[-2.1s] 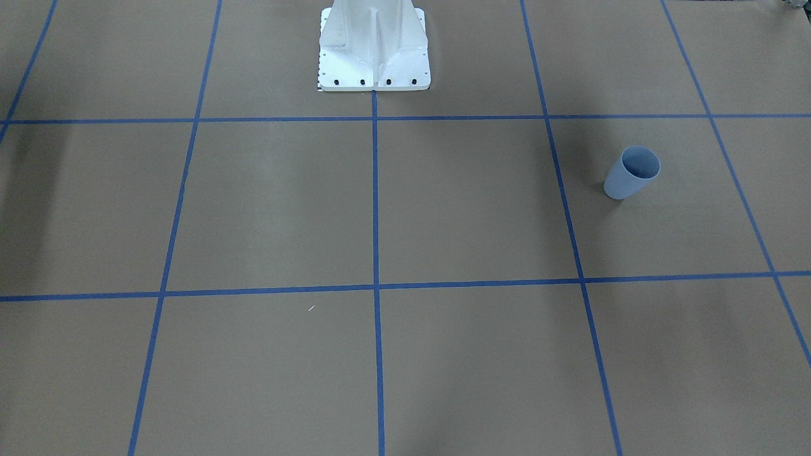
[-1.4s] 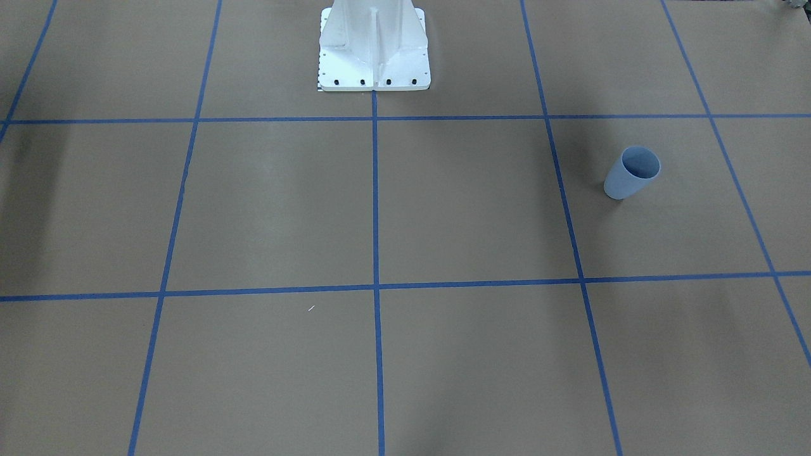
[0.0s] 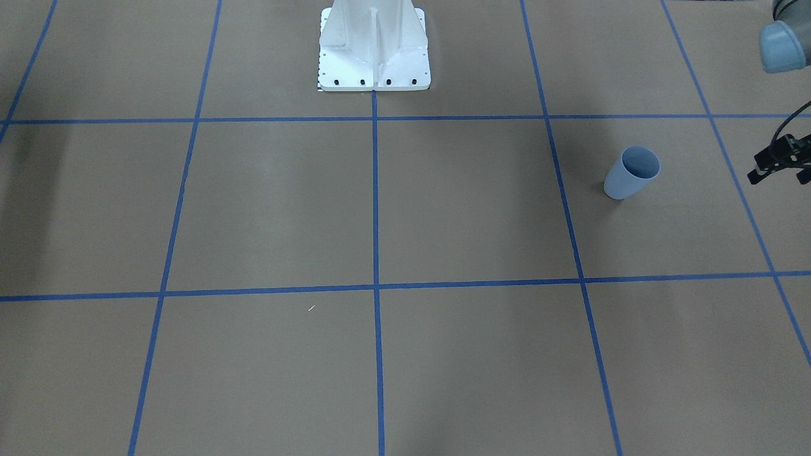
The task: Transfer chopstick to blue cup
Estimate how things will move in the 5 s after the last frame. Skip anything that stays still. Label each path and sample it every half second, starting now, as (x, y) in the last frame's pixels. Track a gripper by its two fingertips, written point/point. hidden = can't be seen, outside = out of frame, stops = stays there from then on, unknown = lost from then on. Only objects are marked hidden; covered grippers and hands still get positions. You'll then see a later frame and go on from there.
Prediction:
blue cup: (631, 172) (631, 172) (631, 172) (631, 172) (631, 172) (601, 185) (566, 199) (531, 214) (436, 227) (374, 235) (376, 236)
robot's left gripper: (796, 181)/(751, 180) (716, 165)/(675, 164) (685, 164)/(646, 162) (682, 168)/(643, 166) (671, 168)/(634, 167) (651, 169)/(645, 169) (650, 172)/(648, 171) (579, 205)/(576, 206) (426, 214)/(424, 215) (388, 222)/(386, 223) (394, 224)/(391, 225)

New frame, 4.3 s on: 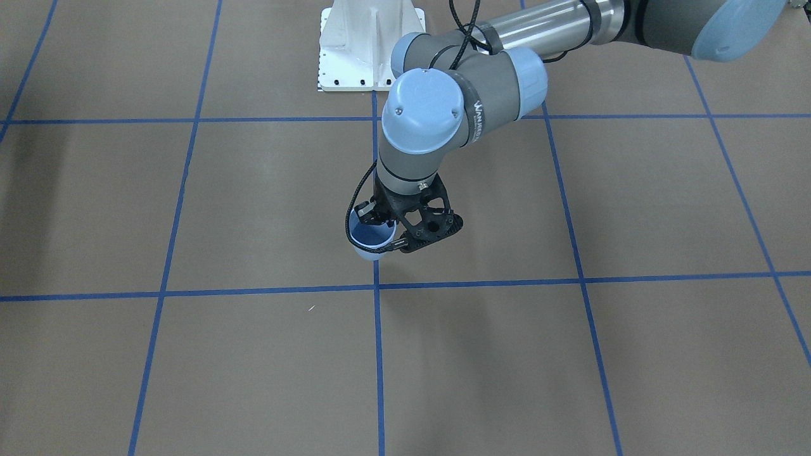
robot's left gripper: (393, 218)/(390, 219) (389, 222)/(386, 223) (398, 226)/(396, 226) (404, 212)/(376, 220) (475, 200)/(427, 210) (519, 195)/(470, 204) stops

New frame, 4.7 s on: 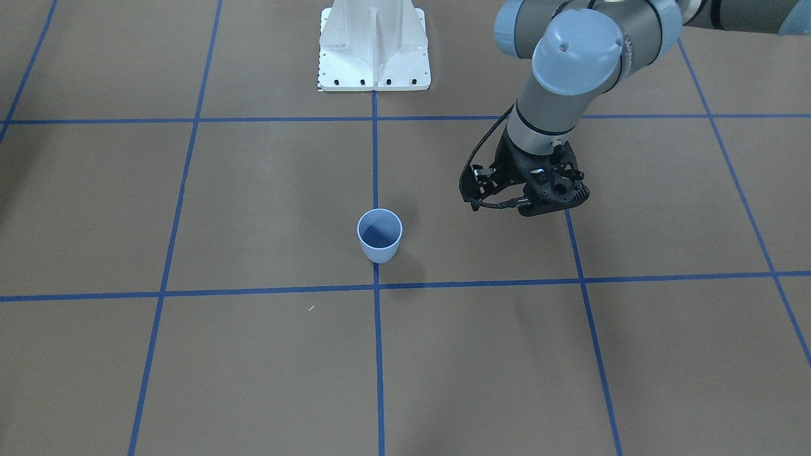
pink chopstick: hidden hidden hidden hidden hidden hidden hidden hidden (61, 210) (180, 180) (294, 154)
robot's left gripper: (524, 195)/(476, 204) (524, 194)/(475, 204) (524, 193)/(475, 202) (524, 191)/(475, 200) (527, 189)/(478, 198) (528, 187)/(479, 196) (534, 181)/(486, 189) (553, 184)/(504, 191) (608, 197)/(557, 203) (683, 203)/(631, 204) (709, 209)/(656, 211)
robot's right gripper: outside outside outside outside outside outside outside outside (0, 137)/outside (181, 106)/(175, 110) (269, 106)/(264, 109)

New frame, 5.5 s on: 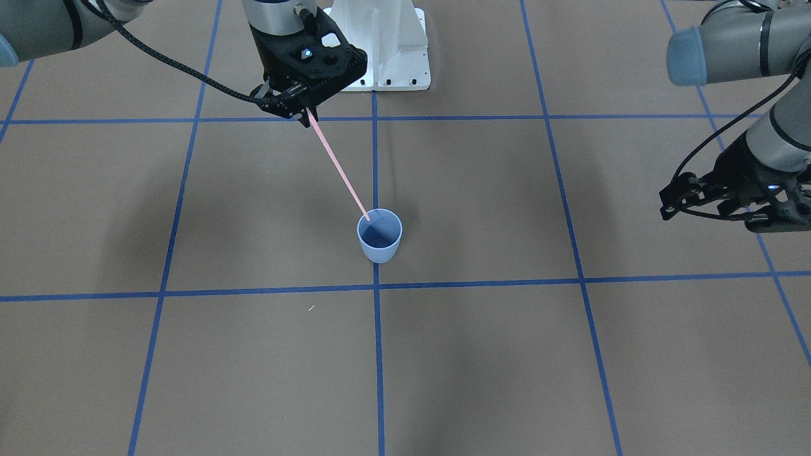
pink chopstick: (338, 165) (348, 179) (358, 193) (365, 201) (370, 203) stops
robot's left gripper: (717, 213)/(664, 215) (719, 214)/(666, 216) (720, 214)/(667, 217) (720, 215)/(667, 217) (724, 215)/(671, 216) (738, 211)/(684, 212) (809, 203)/(752, 204) outside outside outside outside
robot's right gripper: (312, 116)/(308, 119) (331, 131)/(327, 133) (343, 147)/(339, 150) (352, 149)/(336, 160) (346, 141)/(297, 165) (175, 158)/(104, 172) outside outside outside outside outside

